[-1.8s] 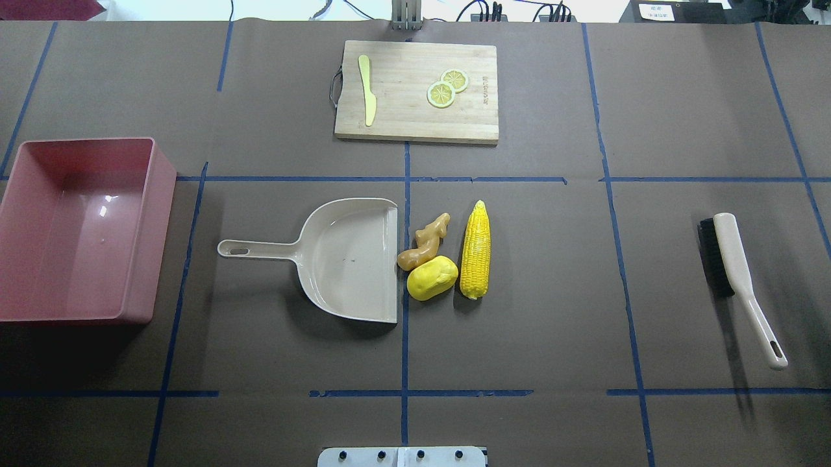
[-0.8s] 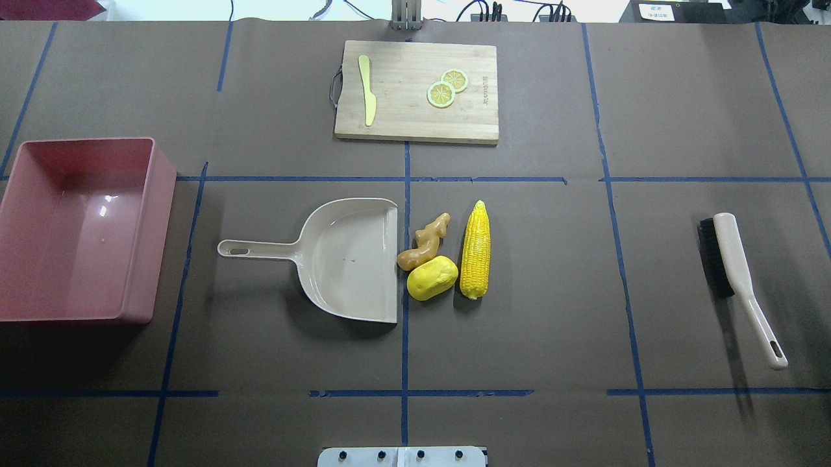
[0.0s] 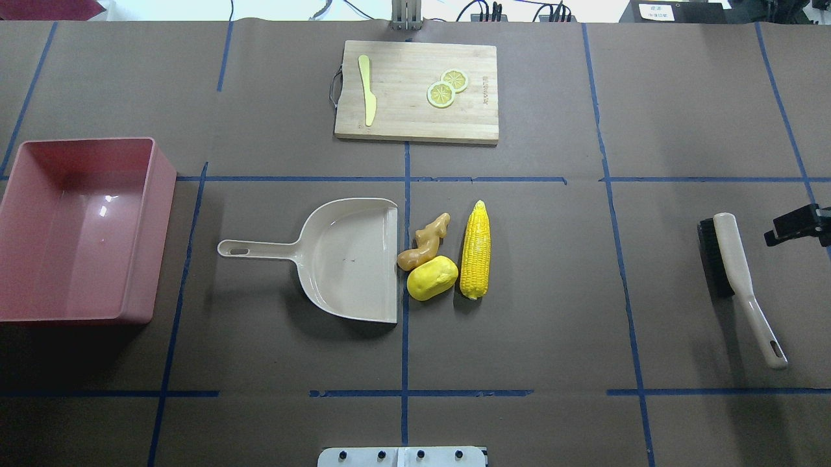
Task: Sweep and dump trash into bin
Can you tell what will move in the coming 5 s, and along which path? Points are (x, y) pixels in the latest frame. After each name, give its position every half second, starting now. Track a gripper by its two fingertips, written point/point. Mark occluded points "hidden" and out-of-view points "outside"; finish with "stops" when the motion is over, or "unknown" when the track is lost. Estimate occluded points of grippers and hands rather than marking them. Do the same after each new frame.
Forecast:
hand brush with black bristles: (738, 279) (738, 279) (738, 279) (735, 279) (715, 273) (678, 265) (633, 257) (599, 255) (585, 254) (580, 255) (573, 252)
robot's left gripper: outside outside outside outside (39, 127)/(68, 161) (181, 159)/(200, 201) (242, 203)/(257, 249) (261, 229)/(266, 277) (268, 229)/(269, 277) (270, 235)/(271, 277) (275, 243)/(277, 273)
robot's right gripper: (767, 240)/(817, 240) (755, 294)/(803, 297) (728, 322)/(777, 321) (736, 333)/(758, 333) (720, 328)/(733, 327) (685, 321)/(697, 320) (639, 314)/(651, 311) (601, 310)/(614, 307) (592, 311)/(604, 308) (587, 312)/(600, 309) (577, 308)/(590, 305)

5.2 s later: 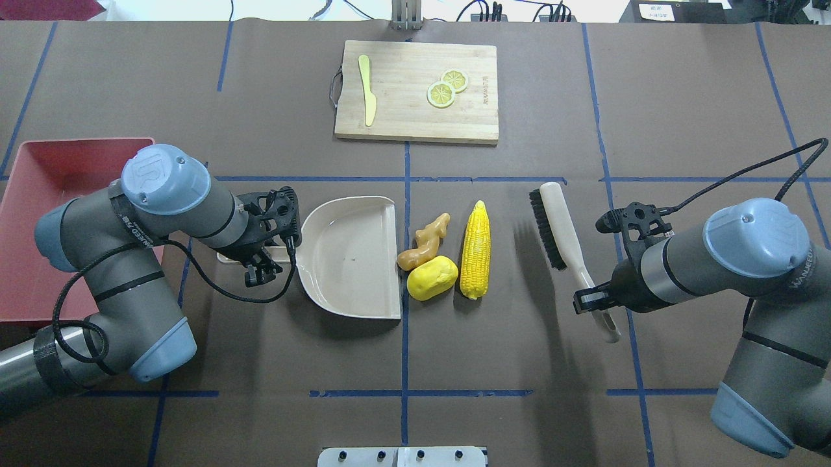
beige dustpan: (334, 256) (336, 244) (339, 240) (335, 247) (338, 252) (341, 252) (350, 248) (364, 244) (380, 245) (395, 246) (408, 245)
hand brush with black bristles: (570, 250) (566, 252) (558, 253) (551, 258) (544, 265) (534, 272) (518, 272) (500, 269) (486, 266) (472, 263) (472, 254)
yellow corn cob: (475, 252) (475, 252) (475, 252) (475, 252) (475, 252) (475, 252) (475, 252) (471, 251) (458, 250) (444, 249) (435, 246)
yellow potato: (432, 278) (432, 278) (432, 278) (432, 278) (432, 278) (432, 278) (434, 277) (433, 276) (423, 273) (413, 271) (405, 267)
tan ginger root: (425, 243) (429, 243) (431, 243) (431, 241) (431, 241) (431, 241) (433, 240) (435, 237) (427, 232) (418, 227) (412, 221)
robot's left gripper: (276, 250)/(278, 273) (277, 248)/(278, 264) (280, 244)/(282, 260) (276, 245)/(276, 262) (280, 242)/(278, 259) (281, 241)/(279, 258) (293, 233)/(291, 250) (306, 234)/(305, 251) (324, 240)/(324, 257) (337, 243)/(337, 260) (348, 246)/(348, 262)
robot's right gripper: (576, 308)/(588, 305) (572, 309)/(585, 306) (563, 309)/(576, 307) (548, 312)/(562, 313) (539, 319)/(553, 320) (535, 329)/(549, 329) (515, 329)/(529, 329) (490, 324)/(504, 325) (469, 321)/(483, 321) (456, 317)/(470, 318) (454, 308)/(469, 309)

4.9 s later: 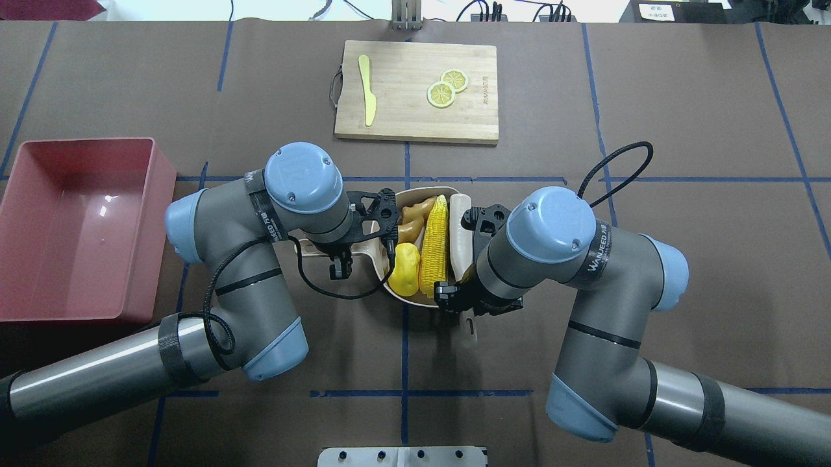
beige dustpan: (408, 246) (410, 239) (409, 230) (324, 188) (238, 145) (153, 102) (67, 91) (7, 85) (8, 87) (7, 92) (11, 101)
hand brush with black bristles: (461, 261) (513, 231) (563, 202) (586, 202) (608, 202) (630, 202) (631, 201) (630, 200) stops
yellow corn cob: (434, 248) (438, 240) (438, 230) (355, 191) (272, 152) (189, 113) hidden hidden (18, 131) (65, 244) (81, 295)
yellow potato: (405, 269) (406, 261) (403, 253) (317, 213) (232, 174) (147, 135) hidden hidden hidden (75, 246) (111, 251)
tan ginger root: (412, 223) (413, 215) (411, 204) (328, 164) (245, 123) (162, 82) hidden hidden (10, 95) (94, 177) (123, 205)
robot's left gripper: (347, 246)/(347, 262) (351, 245)/(352, 261) (351, 233)/(352, 250) (333, 197)/(335, 214) (232, 152)/(235, 170) (82, 120)/(83, 138) outside outside outside outside outside
robot's right gripper: (452, 313)/(467, 314) (490, 280)/(506, 282) (546, 259)/(561, 263) (589, 262)/(604, 265) (615, 264)/(631, 266) (624, 261)/(639, 262) (626, 259)/(642, 261) (622, 258)/(637, 260) stops

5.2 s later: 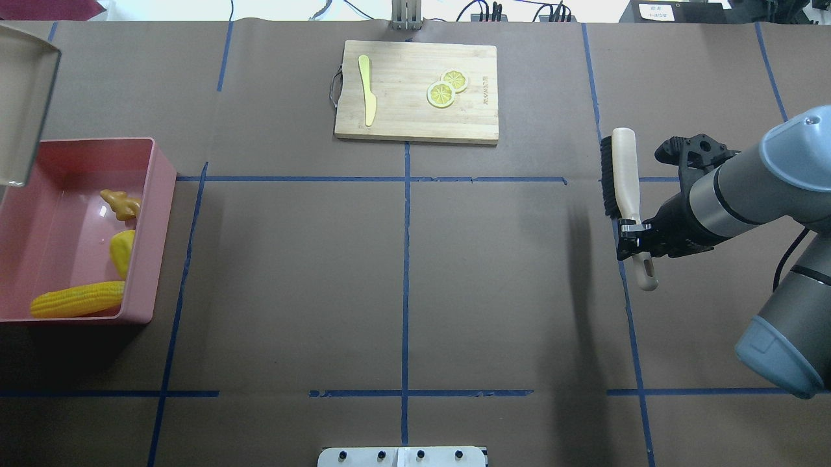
beige dustpan: (13, 104) (104, 107) (246, 180) (300, 235) (322, 253) (332, 255) stops
hand brush with black bristles: (626, 197) (637, 195) (639, 195) (636, 193) (636, 194) (636, 195) (636, 195) (635, 195) (639, 196) (668, 208) (741, 245)
robot's left gripper: outside (17, 83)/(13, 104) (184, 164)/(180, 183) (241, 223)/(238, 240) (267, 244)/(265, 261) (276, 243)/(274, 260) (274, 229)/(269, 265) (264, 207)/(258, 257) (184, 168)/(179, 223) (73, 105)/(82, 158) (14, 81)/(31, 130)
robot's right gripper: (618, 255)/(633, 257) (630, 253)/(645, 255) (629, 252)/(645, 254) (628, 252)/(643, 254) (627, 252)/(642, 254) (627, 252)/(642, 254) (626, 253)/(641, 254) (626, 252)/(641, 254) (627, 252)/(642, 254) (660, 265)/(675, 266) (735, 300)/(750, 301)

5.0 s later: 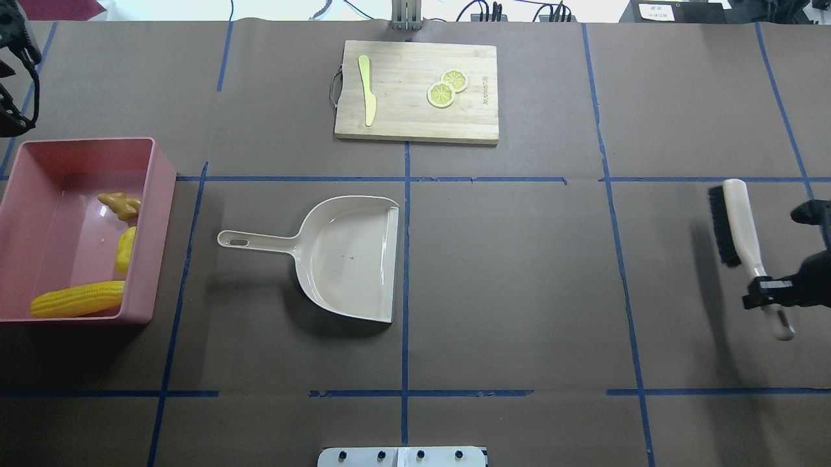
hand brush with black bristles: (745, 248) (766, 252) (767, 256) (756, 269) stops
robot's left gripper: (12, 80)/(30, 128) (2, 71)/(22, 120) (3, 71)/(22, 119) (4, 69)/(22, 118) (4, 69)/(22, 118) outside/(15, 124) outside outside outside outside outside
robot's right gripper: (740, 301)/(754, 302) (770, 306)/(783, 307) (769, 310)/(782, 310) (762, 323)/(775, 322) (756, 324)/(776, 324) (776, 279)/(821, 283) (806, 257)/outside outside outside outside outside

